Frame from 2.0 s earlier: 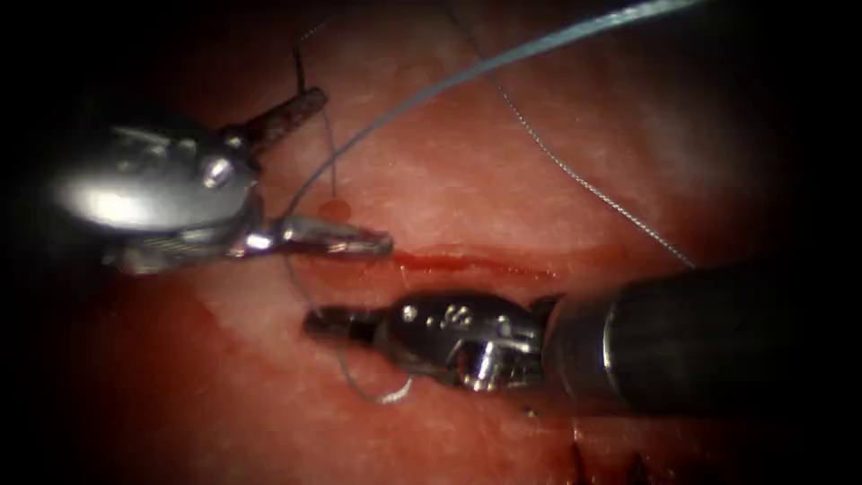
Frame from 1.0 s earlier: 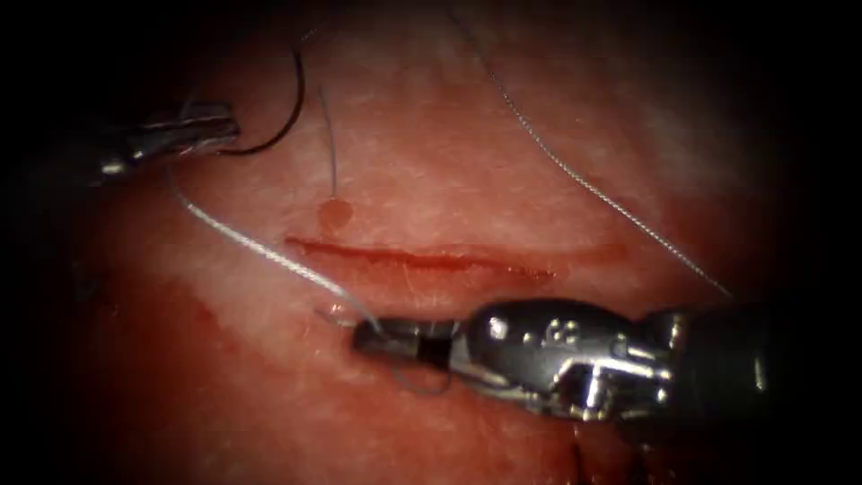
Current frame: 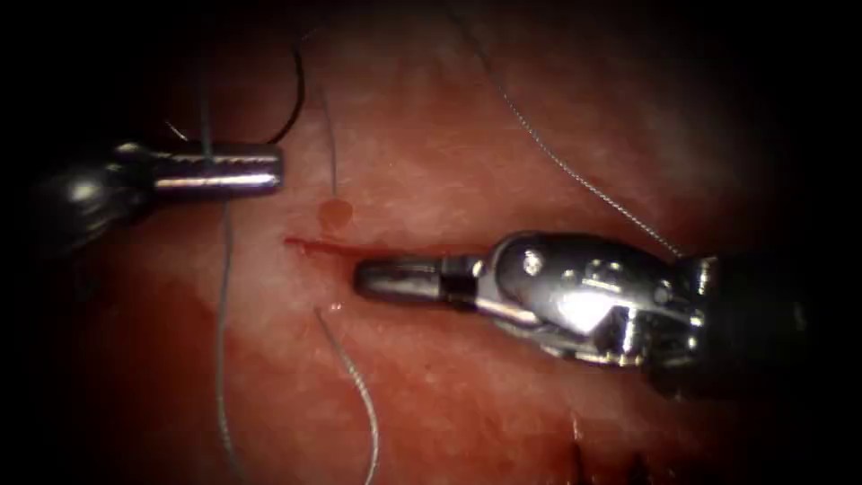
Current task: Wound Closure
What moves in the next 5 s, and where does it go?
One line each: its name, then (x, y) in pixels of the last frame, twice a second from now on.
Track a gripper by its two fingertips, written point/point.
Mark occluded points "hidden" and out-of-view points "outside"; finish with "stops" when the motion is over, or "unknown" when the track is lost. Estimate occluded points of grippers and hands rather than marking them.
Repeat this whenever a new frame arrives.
blue-grey suture thread: (397, 242) (424, 242) (418, 232) (415, 208) (407, 189) (400, 182) (405, 174) (424, 175) (424, 182) (411, 175) (403, 183)
left gripper: (280, 155)/(280, 181) (414, 120)/(414, 143) (381, 102)/(381, 121) (342, 136)/(342, 153) (296, 197)/(296, 214) (266, 242)/(266, 262) (304, 190)/(304, 212) (384, 92)/(384, 113) (372, 100)/(372, 117) (295, 144)/(295, 159) (228, 203)/(228, 219)
right gripper: (358, 271)/(356, 287) (229, 290)/(226, 302) (189, 295)/(187, 309) (216, 255)/(206, 282) (295, 178)/(268, 240) (327, 158)/(294, 226) (310, 186)/(277, 257) (269, 224)/(242, 304) (244, 237)/(222, 323) (257, 224)/(241, 306) (292, 186)/(267, 259)

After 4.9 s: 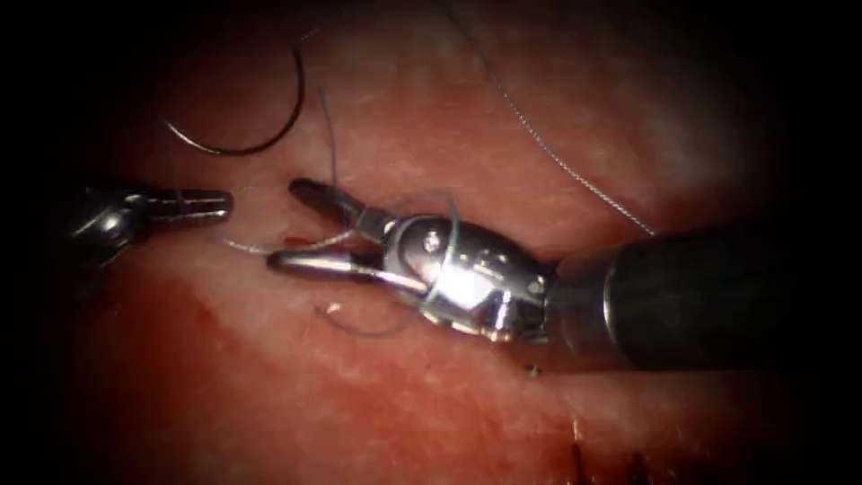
blue-grey suture thread: (404, 182) (397, 189) (397, 182) (397, 168) (420, 180) (424, 187) (424, 178) (416, 175) (409, 176) (403, 183) (395, 189)
left gripper: (230, 197)/(230, 213) (221, 228)/(221, 245) (215, 225)/(215, 247) (294, 151)/(294, 176) (370, 71)/(370, 92) (377, 95)/(377, 112) (336, 155)/(336, 171) (306, 233)/(305, 249) (284, 322)/(283, 338) (261, 354)/(261, 373) (245, 376)/(244, 397)
right gripper: (291, 186)/(268, 260) (296, 185)/(264, 253) (308, 194)/(279, 256) (287, 222)/(260, 287) (227, 275)/(215, 341) (204, 292)/(201, 363) (233, 265)/(227, 338) (274, 218)/(261, 283) (301, 193)/(279, 254) (318, 189)/(288, 242) (303, 200)/(274, 254)

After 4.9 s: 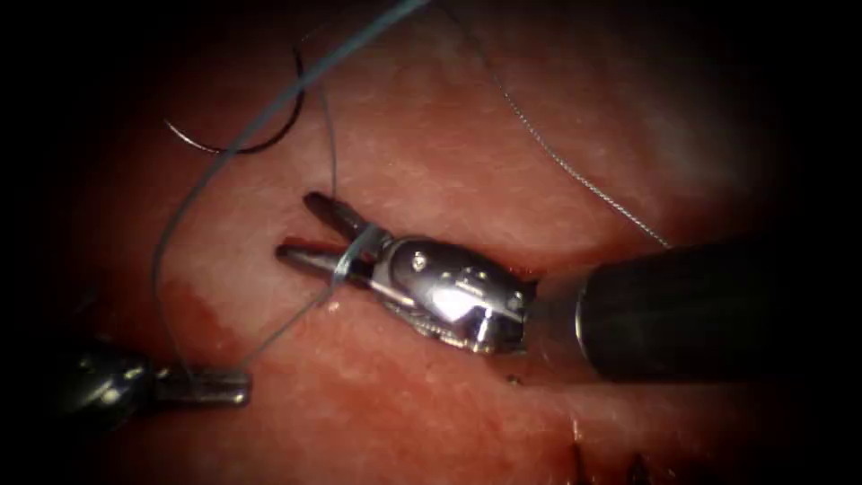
blue-grey suture thread: (397, 189) (384, 189) (377, 168) (386, 160) (391, 155) (391, 152) (391, 151) (396, 149) (424, 150) (447, 154) (451, 158)
left gripper: (249, 379)/(248, 399) (230, 365)/(230, 388) (230, 307)/(230, 331) (247, 249)/(247, 272) (257, 212)/(257, 234) (257, 209)/(256, 232) (254, 211)/(253, 234) (249, 140)/(249, 161) outside outside outside
right gripper: (307, 199)/(277, 252) (287, 203)/(259, 261) (300, 175)/(267, 230) (327, 147)/(288, 198) (333, 123)/(288, 169) (313, 102)/(269, 150) (300, 103)/(285, 121) (294, 126)/(286, 137) (321, 178)/(311, 189) (314, 242)/(304, 252) (307, 280)/(296, 291)

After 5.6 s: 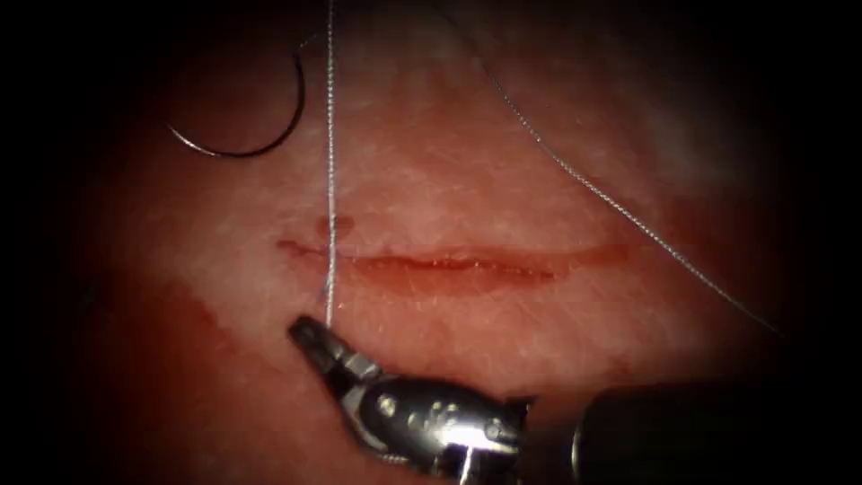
blue-grey suture thread: (451, 162) (451, 171) (438, 175) (431, 186) (418, 186) (401, 194) (394, 191) (393, 186) (405, 184) stops
left gripper: outside outside outside outside (226, 43)/(229, 62) (172, 250)/(168, 279) (193, 267)/(191, 292) (231, 232)/(231, 251) (262, 175)/(263, 192) (294, 117)/(295, 133) (275, 84)/(276, 100)
right gripper: (300, 318)/(290, 330) (282, 338)/(271, 350) (282, 352)/(269, 364) (300, 349)/(240, 416) (287, 338)/(224, 422) (203, 255)/(185, 288) (202, 204)/(197, 224) (218, 173)/(217, 190) (215, 187)/(215, 203) (211, 202)/(214, 217) (232, 283)/(241, 298)

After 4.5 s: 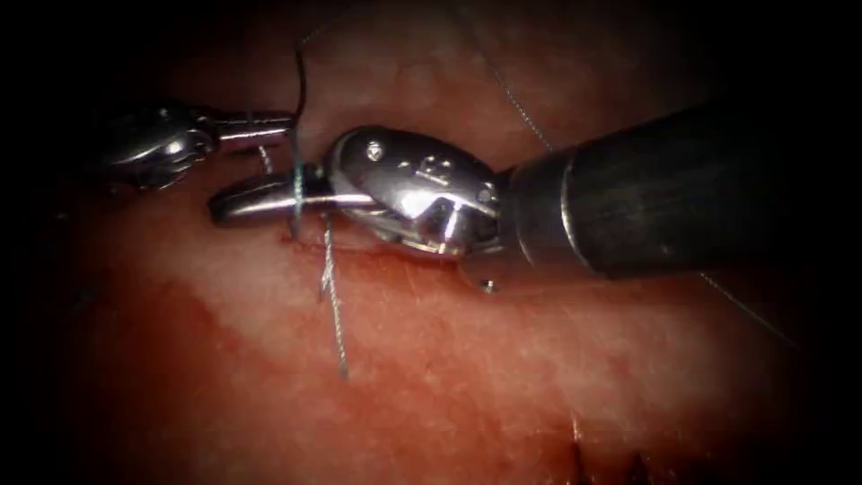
blue-grey suture thread: (418, 182) (411, 182) (404, 186) (400, 189) (391, 191) (360, 210) (347, 222) (350, 220) (350, 218) (352, 218) (335, 216)
left gripper: (294, 117)/(295, 133) (275, 84)/(276, 100) (246, 108)/(248, 123) (227, 130)/(228, 145) (207, 184)/(207, 202) outside outside outside outside outside outside
right gripper: (211, 202)/(214, 217) (232, 283)/(241, 298) (255, 296)/(333, 353) (281, 333)/(356, 372) (309, 353)/(352, 369) (319, 344)/(330, 349) (324, 296)/(337, 303) (333, 229)/(345, 237) (330, 180)/(342, 191) (324, 178)/(335, 189) (330, 122)/(350, 180)

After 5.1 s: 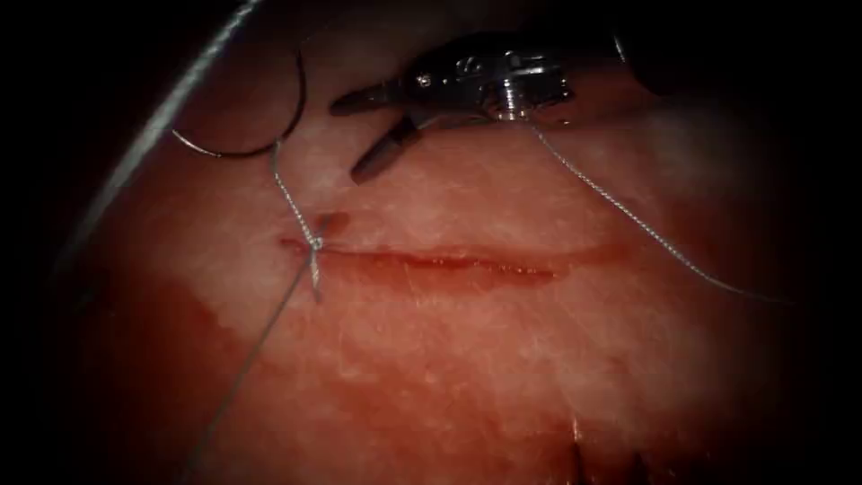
blue-grey suture thread: (330, 216) (343, 222) (372, 205) (396, 187) (408, 177) (405, 175) (399, 175) (387, 175) (373, 184) (357, 192) (350, 195)
left gripper: outside (132, 415)/(147, 428) (197, 253)/(188, 286) (266, 102)/(260, 128) (317, 54)/(317, 72) (267, 80)/(268, 94) (221, 147)/(221, 161) (212, 250)/(212, 266) (194, 324)/(194, 343) (178, 376)/(178, 398) (174, 399)/(172, 422)
right gripper: (331, 108)/(354, 178) (374, 139)/(376, 224) (255, 168)/(255, 207) (205, 252)/(205, 266) (176, 299)/(174, 314) (187, 255)/(183, 328) (237, 197)/(222, 282) (294, 154)/(262, 227) (310, 142)/(269, 206) (290, 152)/(256, 197) (261, 172)/(257, 185)

